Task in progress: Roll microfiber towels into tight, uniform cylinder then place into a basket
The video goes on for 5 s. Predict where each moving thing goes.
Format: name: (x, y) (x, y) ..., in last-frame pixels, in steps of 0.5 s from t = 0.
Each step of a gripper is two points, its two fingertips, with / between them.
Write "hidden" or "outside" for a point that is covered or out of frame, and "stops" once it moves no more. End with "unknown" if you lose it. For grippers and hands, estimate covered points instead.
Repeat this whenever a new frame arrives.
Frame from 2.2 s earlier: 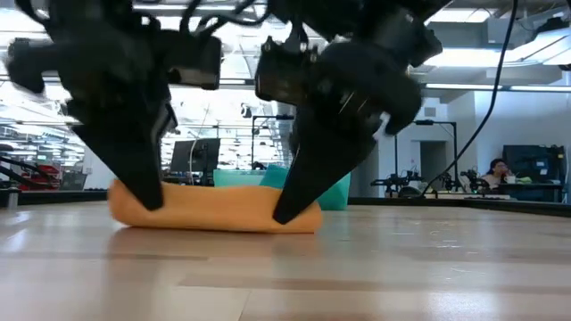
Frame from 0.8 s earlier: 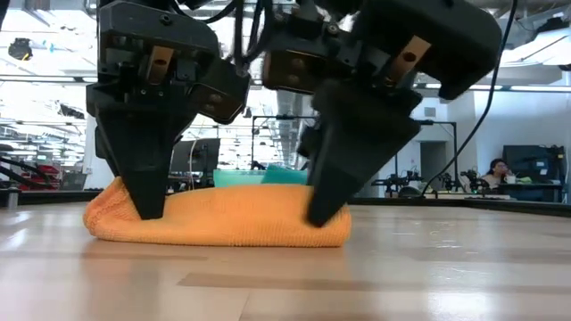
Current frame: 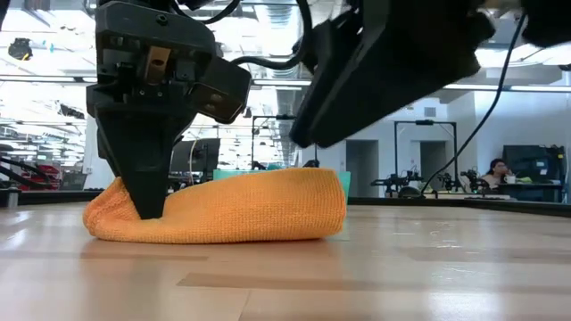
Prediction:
robot's left gripper: (146, 241)/(147, 241) (147, 241)/(147, 241) (146, 242)/(147, 242) (147, 242)/(147, 242) (165, 239)/(165, 240) (180, 231)/(175, 235) (206, 119)/(198, 118) (209, 180)/(205, 188) (165, 217)/(169, 226) (166, 229)/(167, 239) (166, 230)/(166, 241)
robot's right gripper: (316, 136)/(296, 137) (304, 206)/(296, 202) (311, 119)/(298, 123) (290, 212)/(282, 208) (293, 219)/(290, 217) (296, 221)/(292, 219) (294, 220)/(293, 220) (293, 220)/(292, 220) (292, 219)/(293, 220) (298, 219)/(298, 220) (341, 127)/(339, 127)

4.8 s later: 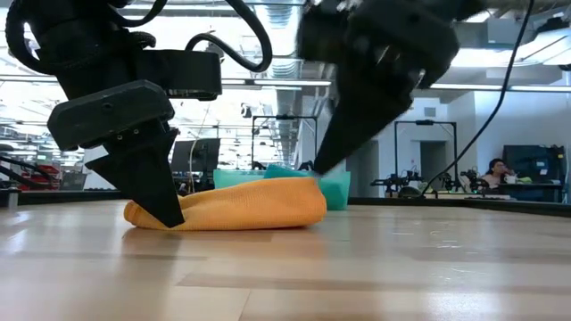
orange microfiber towel: (230, 206) (230, 206) (235, 206) (230, 207) (227, 208) (224, 206) (206, 203) (194, 202) (196, 202) (198, 200) (202, 207)
robot's left gripper: (164, 230)/(165, 241) (172, 228)/(174, 238) (180, 226)/(183, 235) (179, 226)/(181, 236) (181, 225)/(182, 235) (187, 201)/(184, 211) (185, 186)/(168, 201) (179, 147)/(159, 159) (156, 197)/(139, 216) (161, 176)/(147, 196) (162, 203)/(147, 222)
robot's right gripper: (315, 174)/(314, 177) (386, 113)/(383, 110) (353, 185)/(341, 168) (301, 233)/(288, 195) (285, 233)/(285, 212) (283, 232)/(284, 230) (275, 235)/(277, 234) (267, 233)/(269, 232) stops

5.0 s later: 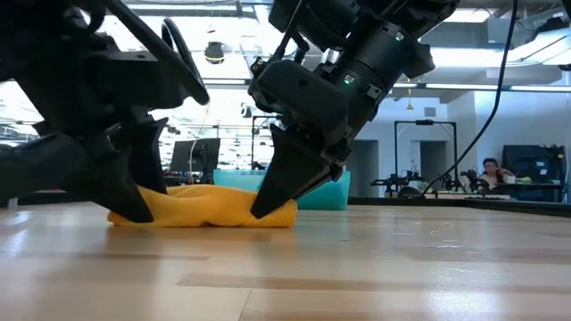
robot's left gripper: (162, 203)/(147, 222) (144, 218)/(143, 219) (114, 178)/(114, 177) (133, 220)/(134, 220) (138, 222)/(139, 222) (136, 223)/(138, 223) stops
robot's right gripper: (267, 235)/(269, 235) (274, 240)/(275, 242) (281, 216)/(280, 222) (274, 213)/(273, 221) (258, 212)/(257, 224) (266, 199)/(267, 218) (311, 136)/(307, 156) (373, 81)/(344, 106) (246, 104)/(241, 122) (222, 173)/(224, 182) (219, 173)/(229, 176)

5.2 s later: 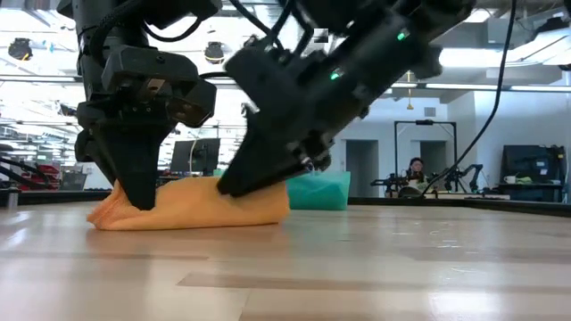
orange microfiber towel: (191, 203) (187, 204) (183, 204) (180, 203) (177, 200) (178, 202) (186, 204) (191, 203) (197, 197) stops
robot's left gripper: (133, 225)/(134, 224) (134, 225)/(135, 224) (133, 225)/(137, 223) (142, 173)/(142, 169) (164, 154)/(156, 145) (160, 184)/(159, 183) (146, 189)/(151, 191) (129, 220)/(137, 222) (130, 222)/(140, 223) (133, 220)/(143, 221) (136, 220)/(147, 221)
robot's right gripper: (223, 190)/(234, 192) (218, 211)/(230, 213) (216, 210)/(228, 213) (216, 211)/(228, 215) (216, 211)/(228, 216) (216, 212)/(228, 217) (216, 214)/(227, 219) (227, 211)/(238, 217) (270, 140)/(276, 144) (370, 99)/(375, 104) (361, 121)/(364, 132)

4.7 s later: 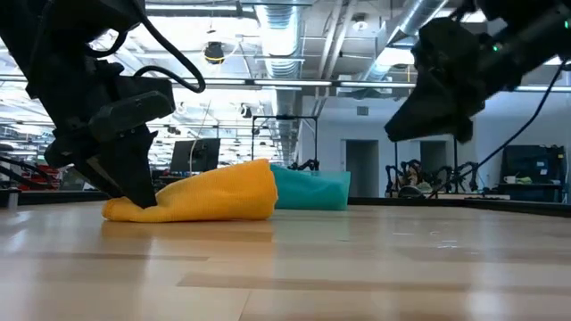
orange microfiber towel: (199, 195) (202, 195) (202, 195) (199, 200) (204, 202) (209, 194) (214, 183) (236, 148) (263, 128) (286, 145) (302, 170)
robot's left gripper: (135, 220)/(145, 221) (137, 220)/(147, 221) (139, 219)/(150, 220) (141, 218)/(152, 219) (150, 213)/(159, 215) (164, 208)/(169, 208) (175, 194)/(176, 194) (211, 144)/(211, 144) (249, 117)/(249, 117) (274, 128)/(274, 128) (283, 164)/(283, 164)
robot's right gripper: (384, 128)/(388, 136) (333, 122)/(338, 137) (272, 134)/(285, 152) (249, 183)/(265, 196) (254, 200)/(266, 211) (258, 204)/(260, 206) (257, 193)/(259, 194) (270, 138)/(270, 140) (289, 122)/(290, 123) (306, 135)/(307, 135) (325, 175)/(326, 174)

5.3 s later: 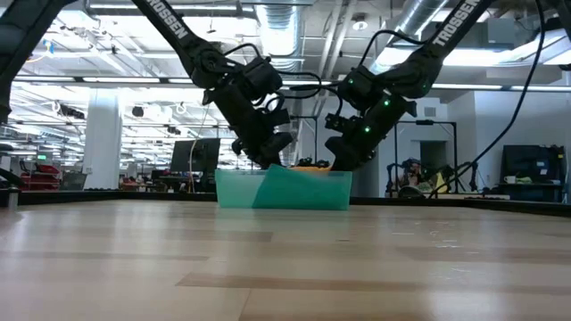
translucent green basket: (284, 190) (289, 190) (294, 190) stops
robot's left gripper: (278, 175)/(278, 175) (276, 175)/(280, 176) (279, 153)/(285, 154) (265, 103)/(271, 102) (237, 60)/(240, 51) (174, 61)/(166, 46) outside (133, 46)/(118, 32) (140, 67)/(131, 57) (141, 75)/(132, 65) (141, 75)/(132, 65)
robot's right gripper: (328, 179)/(329, 179) (329, 180)/(330, 180) (327, 182)/(333, 180) (334, 149)/(343, 150) (338, 91)/(340, 99) (387, 19)/(380, 31) (444, 9)/(432, 27) (466, 58)/(452, 77) (460, 81)/(448, 99) (458, 102)/(447, 118) (458, 104)/(447, 120)

